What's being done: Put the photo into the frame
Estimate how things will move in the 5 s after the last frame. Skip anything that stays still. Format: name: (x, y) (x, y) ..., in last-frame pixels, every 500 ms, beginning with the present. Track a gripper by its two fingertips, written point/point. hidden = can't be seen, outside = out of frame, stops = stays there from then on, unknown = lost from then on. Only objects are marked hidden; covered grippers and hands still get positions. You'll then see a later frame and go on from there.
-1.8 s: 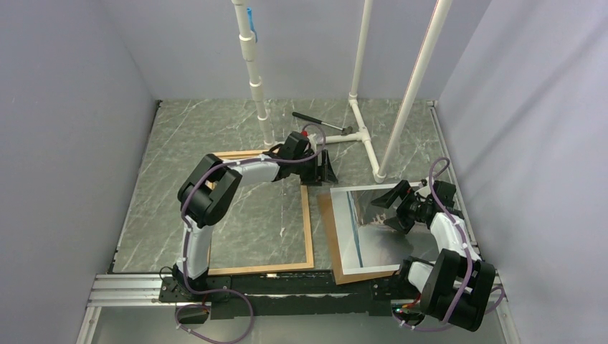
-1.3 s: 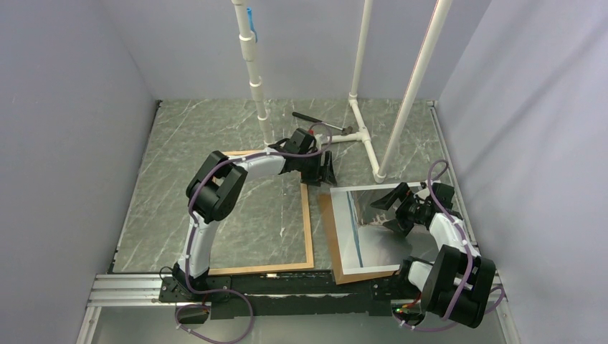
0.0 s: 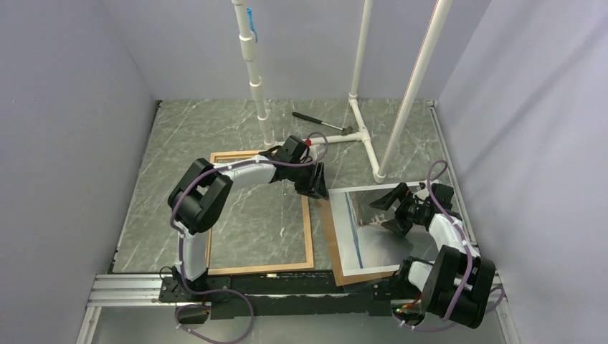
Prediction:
robot's left gripper: (320, 198)/(328, 198) (318, 205)/(325, 205) (315, 207)/(323, 209) (315, 210)/(319, 210) (313, 210)/(313, 210) (294, 214)/(294, 214) (293, 221)/(309, 221) (307, 232)/(325, 229) (315, 237)/(334, 231) (296, 211)/(306, 208) (302, 216)/(310, 213)
robot's right gripper: (371, 204)/(382, 223) (370, 205)/(382, 223) (368, 206)/(380, 224) (367, 206)/(378, 224) (367, 205)/(378, 222) (362, 201)/(374, 218) (357, 204)/(370, 219) (359, 208)/(374, 225) stops

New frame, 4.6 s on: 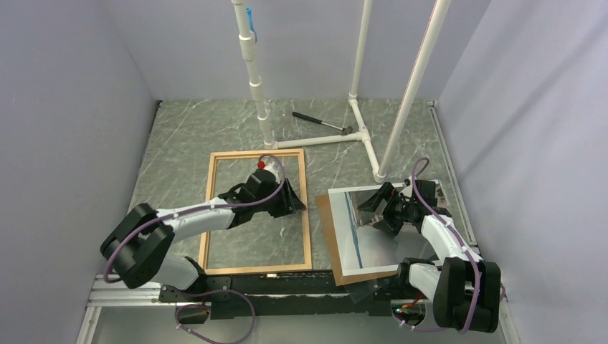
clear plastic sheet: (369, 239) (369, 239) (369, 239) (355, 234) (341, 228) (303, 225) (289, 223) (284, 223) (281, 223) stops
robot's left gripper: (296, 210)/(305, 207) (304, 216)/(312, 214) (309, 215)/(316, 214) (313, 216)/(314, 216) (293, 212)/(293, 212) (240, 207)/(240, 207) (219, 218)/(219, 218) (215, 227)/(215, 227) (223, 229)/(224, 226) (219, 239)/(232, 223) (222, 210)/(244, 200)
robot's right gripper: (359, 207)/(374, 224) (359, 207)/(374, 224) (359, 208)/(374, 224) (359, 207)/(374, 224) (359, 201)/(374, 216) (352, 201)/(367, 214) (346, 208)/(362, 221) (339, 214)/(354, 226) (323, 217)/(337, 230) (321, 209)/(335, 222) (323, 209)/(339, 221)

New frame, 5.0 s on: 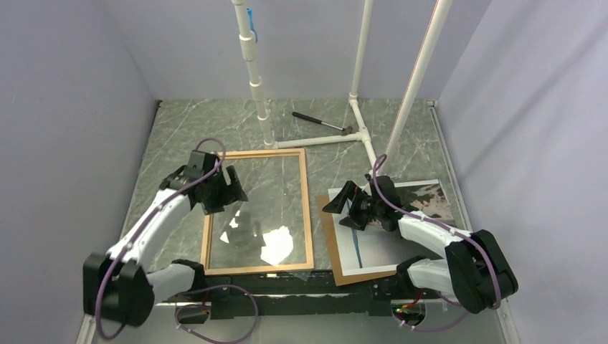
robot's left gripper: (224, 209)/(246, 199) (238, 208)/(258, 201) (249, 224)/(268, 218) (256, 230)/(273, 224) (257, 230)/(274, 223) (251, 221)/(270, 214) (244, 213)/(264, 207) (245, 220)/(265, 214) (237, 222)/(259, 215) (235, 227)/(253, 217) (246, 225)/(260, 217)
robot's right gripper: (323, 209)/(339, 221) (318, 211)/(333, 223) (314, 206)/(330, 218) (316, 198)/(326, 208) (319, 197)/(326, 203) (328, 202)/(328, 202) (333, 201)/(333, 201) (333, 211)/(341, 213) (340, 213)/(360, 219) (334, 221)/(344, 230) (333, 217)/(340, 225)

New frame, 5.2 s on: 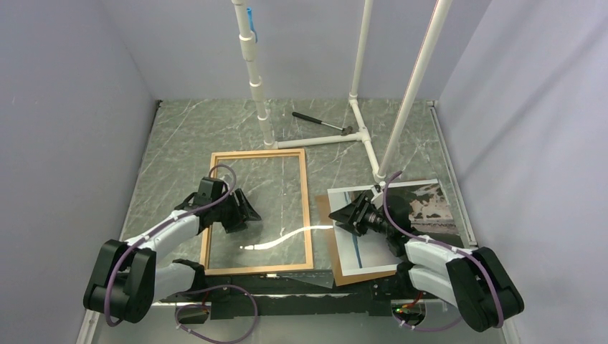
wooden picture frame: (257, 211) (257, 211) (257, 211) (257, 211) (261, 211) (264, 211) (264, 211) (264, 211) (264, 211) (267, 211) (272, 210)
clear plastic sheet: (289, 222) (291, 220) (304, 195) (334, 180) (350, 173) (351, 173) (339, 170) (319, 162) (311, 163) (307, 168) (303, 172)
robot's left gripper: (247, 226)/(260, 218) (246, 229)/(259, 221) (241, 227)/(257, 220) (276, 211)/(291, 207) (305, 212)/(314, 211) (312, 213)/(316, 213) (301, 204)/(316, 203) (252, 191)/(266, 186) (209, 208)/(229, 201) (213, 214)/(231, 208) (219, 214)/(238, 208)
robot's right gripper: (329, 215)/(335, 222) (332, 214)/(332, 214) (340, 193)/(340, 193) (366, 175)/(366, 175) (380, 179)/(381, 179) (381, 180)/(381, 180) (372, 179)/(372, 179) (351, 171)/(351, 171) (342, 167)/(343, 167) (338, 172)/(338, 172) (334, 176)/(335, 176)

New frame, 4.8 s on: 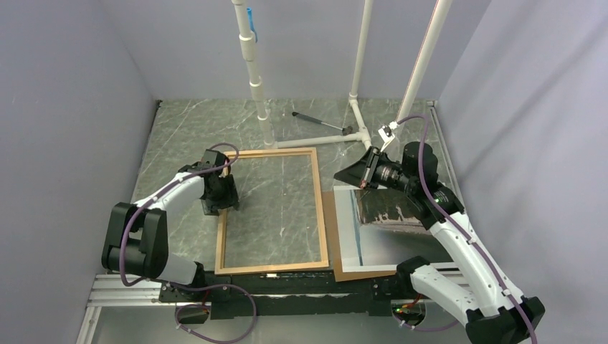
clear plastic sheet: (304, 171) (299, 174) (293, 173) (279, 178) (270, 182) (268, 186) (268, 190) (269, 193) (268, 195) (268, 198) (267, 201)
robot's left gripper: (219, 214)/(237, 208) (208, 197)/(229, 191) (185, 185)/(208, 179) (181, 197)/(202, 193) stops
robot's right gripper: (335, 175)/(335, 175) (330, 179)/(330, 179) (320, 173)/(320, 173) (307, 171)/(307, 172) (294, 176)/(294, 176) (292, 175)/(292, 175) (295, 180)/(296, 180) (294, 179)/(294, 179) (292, 179)/(292, 179) (291, 179)/(291, 179) (291, 184)/(291, 185)

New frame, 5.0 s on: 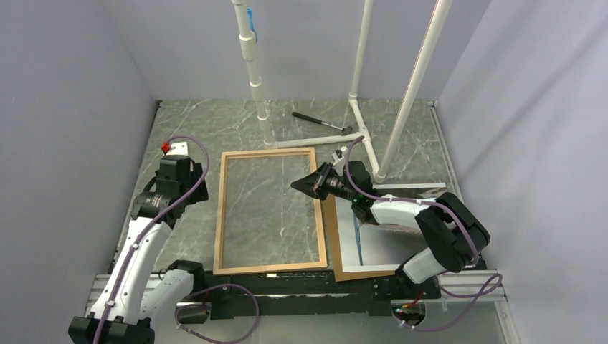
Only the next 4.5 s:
robot's left gripper: (179, 194)/(201, 190) (179, 194)/(201, 190) (180, 195)/(202, 191) (201, 205)/(219, 201) (217, 214)/(231, 209) (215, 211)/(232, 205) (202, 216)/(219, 206) (211, 215)/(224, 208) (214, 215)/(226, 208) (216, 216)/(229, 208)

